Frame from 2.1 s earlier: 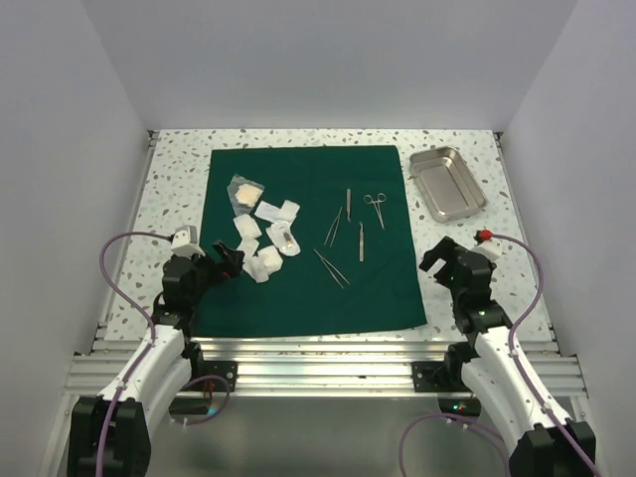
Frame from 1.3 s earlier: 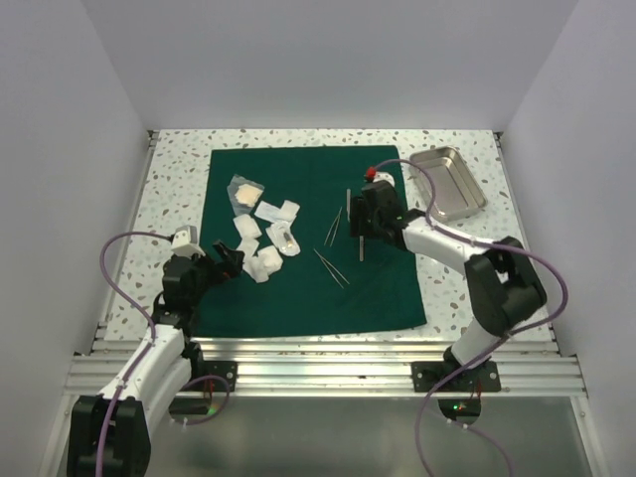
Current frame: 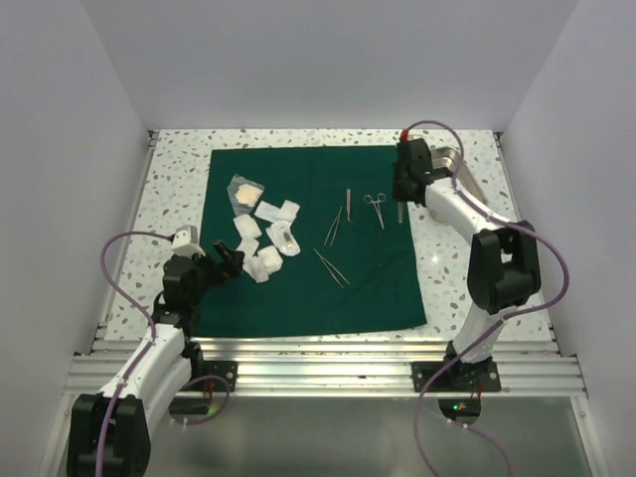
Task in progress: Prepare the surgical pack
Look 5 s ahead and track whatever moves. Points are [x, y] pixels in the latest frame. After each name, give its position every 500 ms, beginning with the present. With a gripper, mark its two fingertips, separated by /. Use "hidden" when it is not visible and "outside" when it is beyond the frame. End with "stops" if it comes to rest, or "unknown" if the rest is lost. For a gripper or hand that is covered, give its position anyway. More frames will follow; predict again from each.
steel tray: [447, 184] [447, 184] [446, 184] [445, 185] [445, 188] [444, 192] stops
steel scalpel handle: [400, 204] hidden [428, 186] [429, 193] [429, 197] [428, 200] [429, 204] hidden [430, 204] stops
long steel tweezers: [332, 268] [332, 268] [332, 268] [332, 268] [332, 268] [332, 268] [332, 268] [332, 268] [332, 268] [332, 268] [344, 254]
robot's right gripper: [399, 196]/[400, 196] [421, 164]/[422, 163] [437, 169]/[438, 169] [430, 186]/[432, 185] [434, 204]/[440, 203] [440, 222]/[447, 222] [438, 205]/[452, 206] [352, 209]/[366, 206] [326, 261]/[340, 252] [325, 268]/[333, 262] [336, 257]/[339, 255]

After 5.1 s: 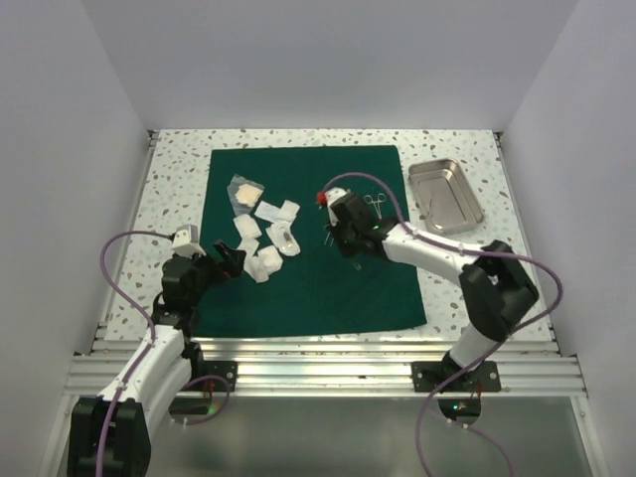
long steel tweezers: [346, 251] [422, 205] [432, 204] hidden hidden hidden hidden hidden [425, 209] stops
thin steel tweezers: [333, 227] [333, 227] [333, 227] [333, 227] [333, 227] [334, 227] [336, 228] [342, 222] [395, 192] [419, 195] [419, 203]
robot's left gripper: [217, 257]/[243, 251] [217, 258]/[243, 251] [217, 258]/[243, 252] [217, 258]/[243, 252] [217, 257]/[243, 251] [217, 257]/[243, 251] [217, 257]/[243, 251] [217, 258]/[243, 251] [229, 255]/[256, 250] stops
robot's right gripper: [342, 247]/[345, 245] [428, 189]/[431, 189] [434, 195]/[438, 194] [408, 190]/[423, 189] [351, 203]/[367, 205] [333, 217]/[349, 220] [337, 219]/[343, 220] [344, 215]/[345, 215] [427, 163]/[428, 163] [423, 190]/[424, 190] [421, 194]/[425, 192]

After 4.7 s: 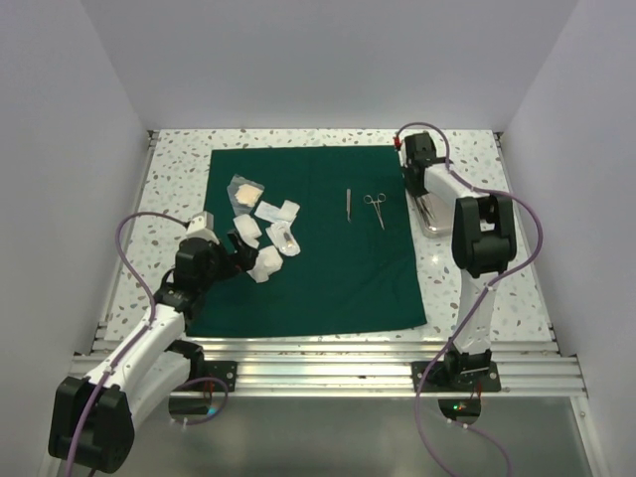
short flat steel tweezers: [349, 205] [349, 205] [349, 205] [349, 205] [349, 205] [354, 202] [401, 189] [428, 201] [427, 208] [425, 209] hidden
robot's right gripper: [425, 192]/[426, 191] [418, 195]/[427, 191] [399, 168]/[412, 167] [344, 203]/[359, 203] [345, 204]/[352, 205] [350, 209]/[352, 209] [408, 170]/[410, 170] [426, 203]/[427, 203] [424, 205]/[433, 203] [382, 194]/[390, 193] [375, 219]/[381, 218]

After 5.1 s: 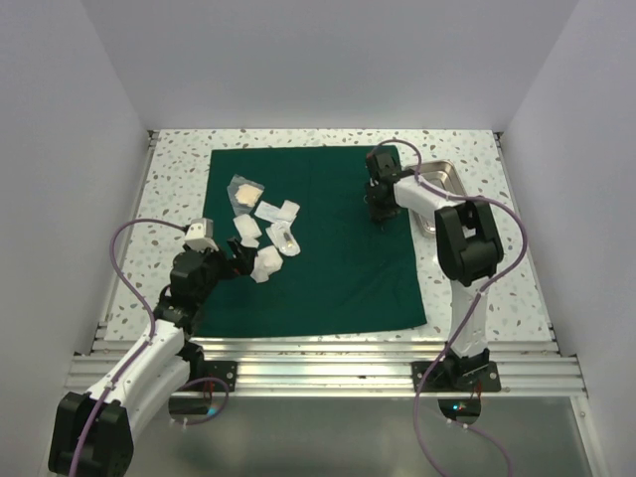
robot's left gripper: [226, 251]/[255, 249] [226, 251]/[255, 249] [226, 251]/[255, 248] [226, 251]/[254, 248] [251, 244]/[277, 246] [340, 192]/[362, 191] [352, 219]/[368, 198] [376, 218]/[387, 194] [381, 221]/[386, 209] [385, 215]/[386, 213] [384, 217]/[384, 217]
robot's right gripper: [376, 219]/[382, 219] [381, 228]/[385, 228] [382, 228]/[382, 228] [390, 217]/[390, 217] [395, 211]/[395, 211] [393, 222]/[393, 222] [393, 222]/[393, 222] [393, 223]/[393, 223] [391, 222]/[391, 222] [390, 222]/[390, 222] [388, 218]/[397, 216]

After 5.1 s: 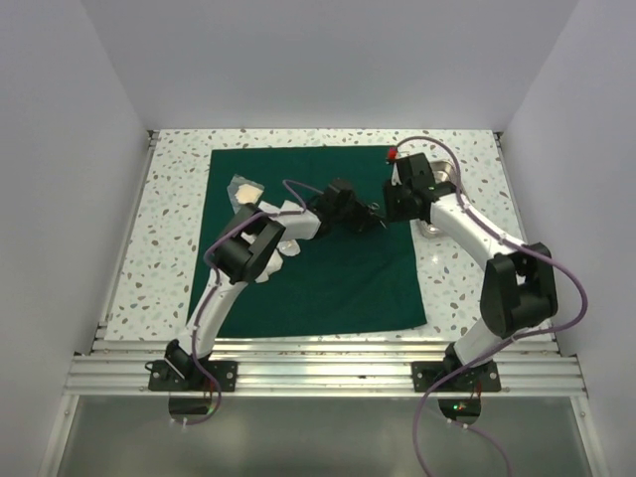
ring-handled steel forceps: [375, 216] [401, 189] [398, 189] [390, 189] [408, 177] [416, 187] [425, 198] [435, 200] [439, 200] stops
robot's left gripper: [384, 217]/[384, 217] [420, 196]/[420, 196] [419, 200]/[419, 200] [399, 191]/[399, 191] [423, 183]/[423, 183] [440, 208]/[440, 208] [436, 207]/[439, 205] [433, 207]/[442, 202] [426, 209]/[448, 198] [402, 198]/[429, 191] [233, 189]/[265, 177]
robot's right gripper: [388, 216]/[398, 214] [429, 199]/[437, 200] [437, 214]/[437, 214] [429, 233]/[429, 233] [439, 219]/[439, 219] [456, 208]/[456, 208] [455, 210]/[455, 210] [455, 212]/[455, 212] [456, 211]/[456, 211] [465, 203]/[465, 203] [418, 196]/[433, 202]

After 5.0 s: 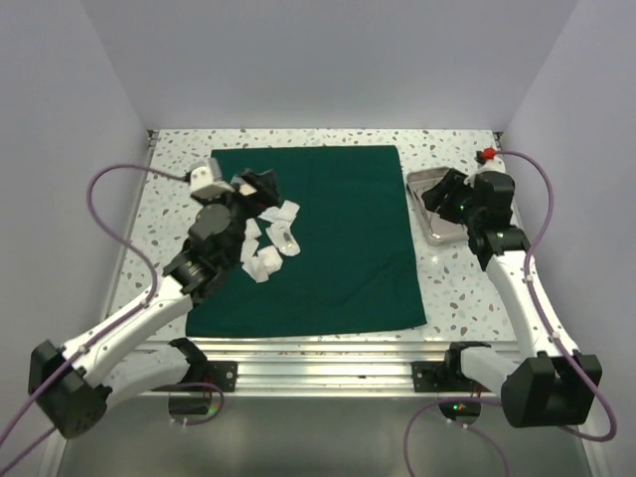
white suture packet: [285, 240] [285, 240] [285, 240] [293, 239] [347, 205] [427, 194] [429, 198] stops
robot's left gripper: [242, 183]/[275, 172] [218, 243]/[249, 232] [212, 257]/[241, 245] [210, 259]/[240, 248] [212, 260]/[241, 249] [214, 260]/[243, 249] [214, 260]/[243, 249] [214, 260]/[242, 249] [209, 238]/[236, 222] [210, 219]/[234, 201] [216, 212]/[238, 195]
robot's right gripper: [423, 195]/[438, 200] [314, 228]/[331, 227] [284, 238]/[297, 236] [291, 243]/[292, 243] [358, 200]/[358, 200] [432, 197]/[432, 197] [422, 193]/[438, 201] [339, 197]/[354, 197] [292, 215]/[308, 216] [283, 214]/[298, 216] [287, 217]/[287, 217]

